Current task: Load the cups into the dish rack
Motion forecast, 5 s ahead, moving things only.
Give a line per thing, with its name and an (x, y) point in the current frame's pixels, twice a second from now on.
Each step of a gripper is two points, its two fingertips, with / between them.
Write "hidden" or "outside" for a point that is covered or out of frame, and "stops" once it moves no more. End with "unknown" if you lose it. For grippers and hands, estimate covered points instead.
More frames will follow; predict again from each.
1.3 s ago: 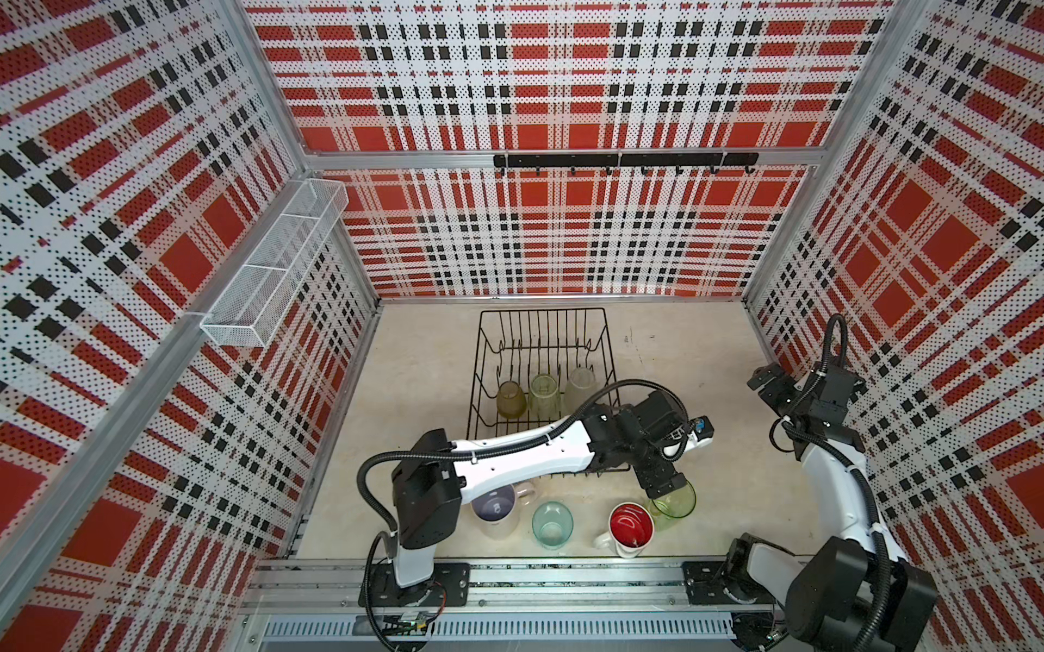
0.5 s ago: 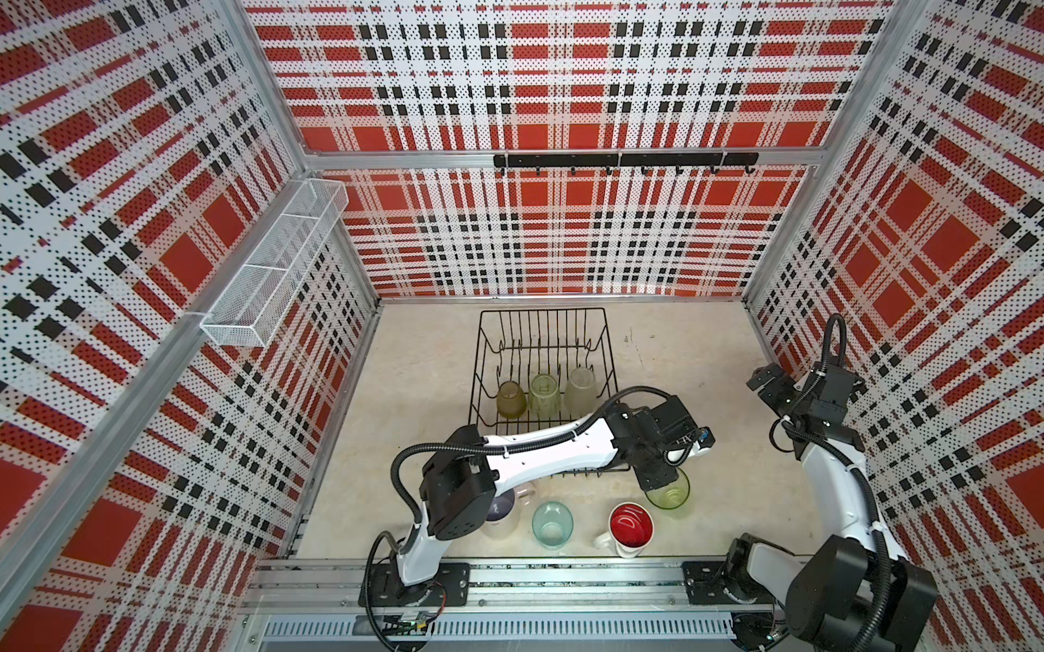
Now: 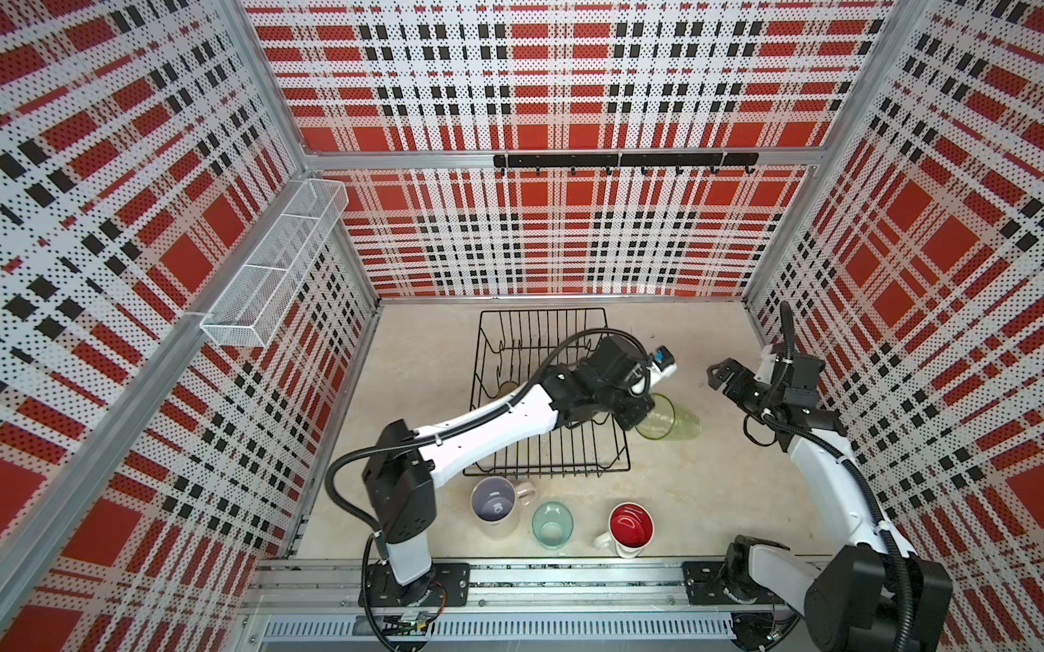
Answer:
tall green glass: (667, 419) (662, 400) (657, 382) (652, 363) (649, 367) (646, 370) (631, 385) (598, 420) (584, 443) stops
robot's left gripper: (650, 401)/(652, 404) (618, 357)/(621, 358) (623, 354)/(625, 355) (627, 356)/(628, 357) (627, 354)/(629, 356) (617, 354)/(625, 359) (574, 353)/(597, 362) (475, 329)/(502, 323) (461, 337)/(488, 326) stops
robot's right gripper: (711, 369)/(743, 394) (686, 349)/(706, 370) (671, 351)/(672, 368) (668, 343)/(664, 357) (663, 343)/(657, 355) (660, 344)/(655, 354) (639, 349)/(645, 357) (594, 398)/(610, 395) (573, 427)/(596, 411) (570, 434)/(593, 415) (566, 436)/(594, 414)

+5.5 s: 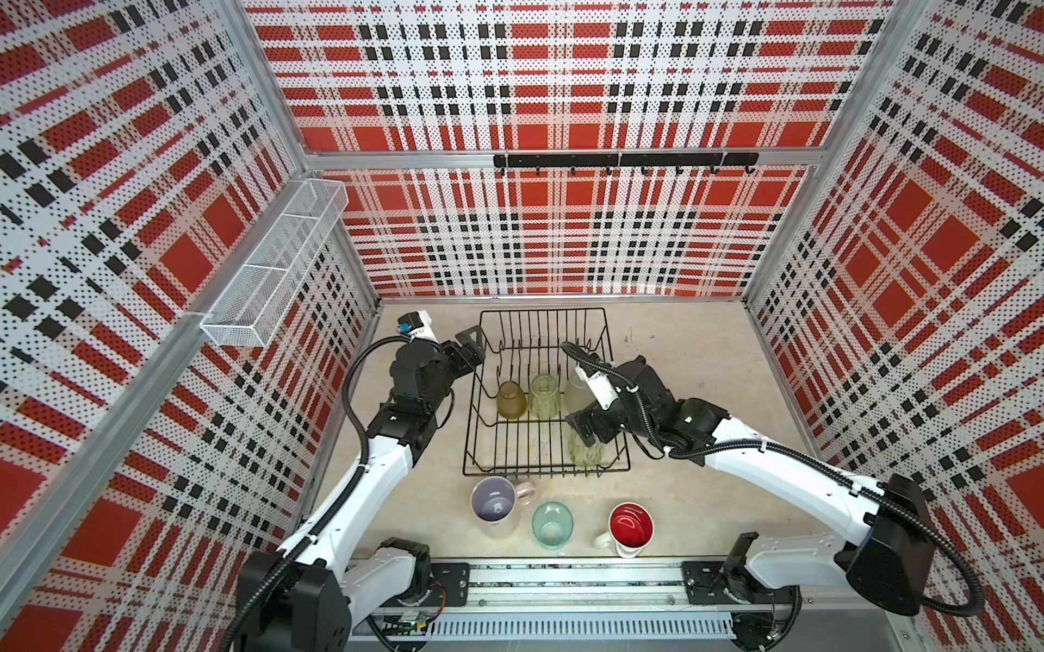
pink mug with purple interior: (498, 505) (498, 505) (498, 505) (498, 505) (498, 505) (497, 507) (490, 514) (485, 505) (505, 444) (561, 377) (576, 366)
robot's left gripper: (450, 343)/(478, 329) (428, 364)/(459, 347) (398, 383)/(427, 361) (397, 382)/(426, 360) (395, 386)/(424, 364) (393, 387)/(421, 364) (391, 388)/(419, 365) (389, 376)/(418, 354) (391, 347)/(424, 332) (477, 334)/(505, 347) (532, 352)/(549, 386)
robot's right gripper: (569, 418)/(601, 393) (536, 432)/(553, 396) (504, 486)/(509, 455) (509, 509)/(508, 475) (502, 531)/(496, 500) (499, 531)/(496, 520) (498, 533)/(497, 527) (498, 513)/(496, 507) (516, 473)/(516, 467) (576, 387)/(577, 383) (600, 373)/(599, 369)

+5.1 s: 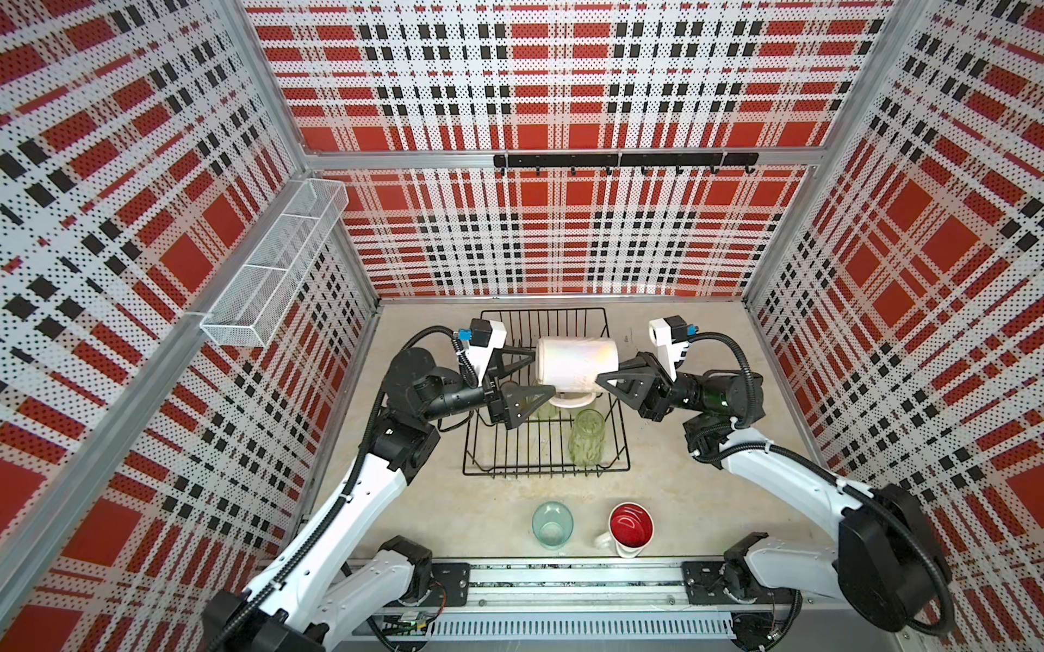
pink mug with purple interior: (576, 367) (569, 378) (567, 378) (565, 376) (563, 377) (553, 390) (543, 403) (543, 424) (542, 432) (533, 440) (530, 443)
robot's left gripper: (538, 356)/(554, 391) (559, 367)/(569, 403) (568, 373)/(577, 404) (568, 368)/(577, 398) (563, 369)/(574, 397) (551, 379)/(567, 406) (533, 397)/(554, 419) (525, 418)/(553, 441) (520, 423)/(551, 447) (522, 425)/(552, 449) (523, 432)/(552, 456)
robot's right gripper: (599, 377)/(597, 373) (595, 391)/(592, 387) (590, 391)/(588, 387) (590, 391)/(587, 387) (587, 388)/(583, 380) (587, 388)/(583, 370) (592, 385)/(599, 354) (647, 333)/(688, 321) (716, 320)/(756, 328) (722, 329)/(762, 340) (722, 329)/(763, 339)

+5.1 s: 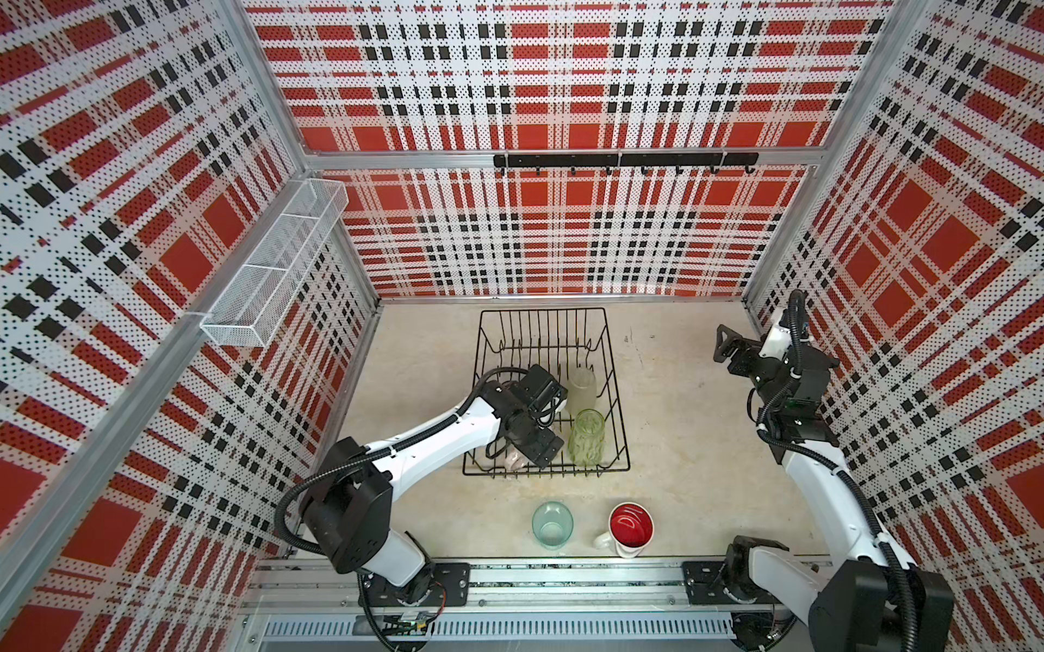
pink mug with purple interior: (530, 443) (530, 443) (530, 443) (531, 443) (535, 442) (531, 443) (530, 440) (538, 433) (543, 427) stops

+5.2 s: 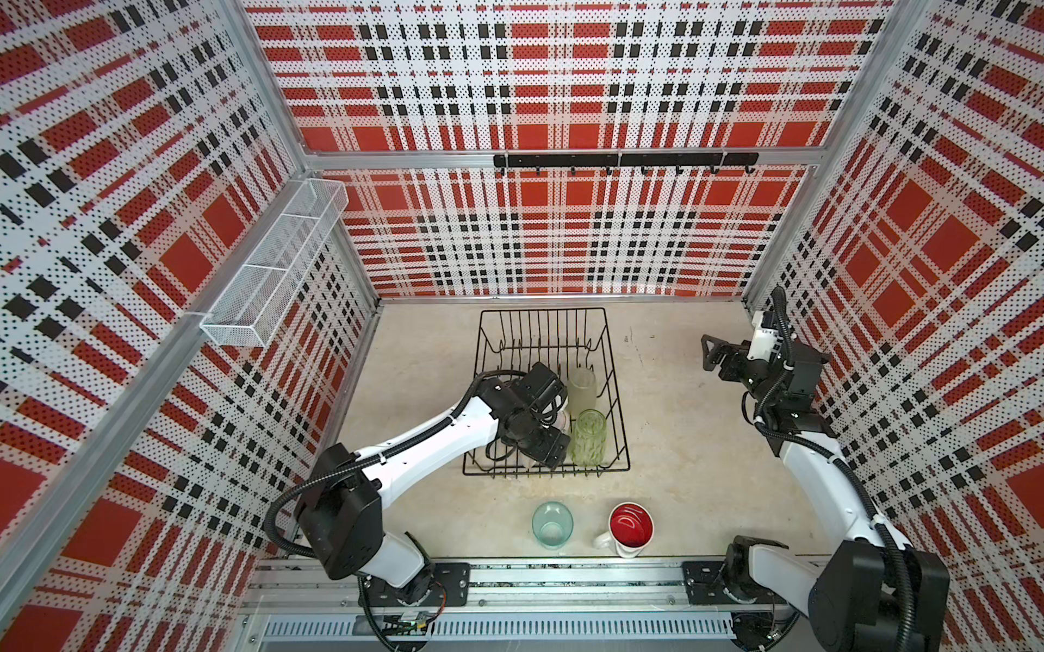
white mug with red interior: (628, 528) (628, 528) (628, 528) (628, 528) (628, 528) (628, 528) (628, 528) (629, 526) (634, 512) (659, 481) (681, 411)
robot's left gripper: (532, 444)/(564, 461) (540, 443)/(573, 459) (516, 411)/(552, 422) (484, 352)/(524, 359) (463, 329)/(505, 330) (454, 324)/(497, 322) (450, 324)/(493, 321) (440, 325)/(483, 320) (437, 327)/(480, 321) (395, 326)/(440, 310) (435, 317)/(472, 305)
robot's right gripper: (705, 337)/(743, 343) (706, 338)/(744, 345) (703, 334)/(735, 349) (673, 383)/(711, 396) (653, 452)/(685, 454) (644, 517)/(668, 515) (639, 526)/(653, 523) (643, 518)/(651, 516) (651, 509)/(656, 508) (678, 484)/(682, 484) (705, 410)/(710, 411)

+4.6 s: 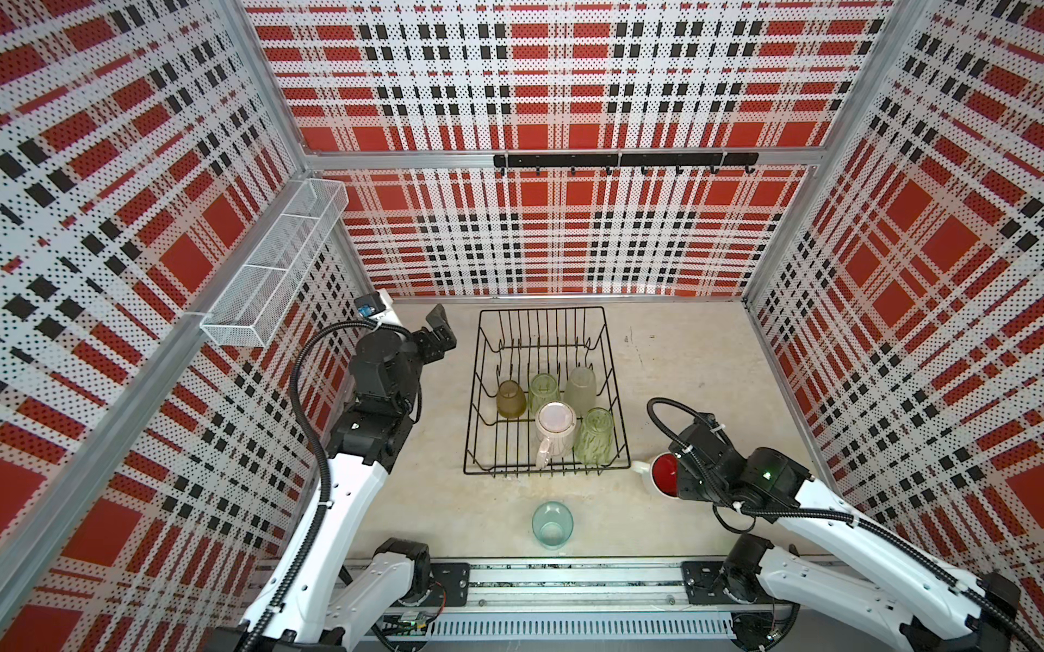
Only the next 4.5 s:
white mug with red interior: (666, 474) (680, 398) (630, 352) (586, 369) (572, 383) (569, 386) (565, 391) (560, 397) (550, 412) (547, 415)
robot's left gripper: (396, 324)/(440, 308) (446, 315)/(481, 305) (531, 344)/(549, 339) (554, 367)/(571, 365) (561, 374)/(574, 374) (552, 374)/(561, 375) (552, 377)/(558, 381) (558, 398)/(561, 402) (563, 407)/(565, 412) (561, 411)/(563, 416)
robot's right gripper: (687, 476)/(692, 476) (703, 396)/(709, 397) (652, 348)/(658, 347) (605, 359)/(609, 356) (587, 367)/(590, 363) (578, 368)/(581, 364) (581, 374)/(584, 368) (579, 377)/(582, 372) (564, 390)/(566, 384) (559, 394)/(560, 388)

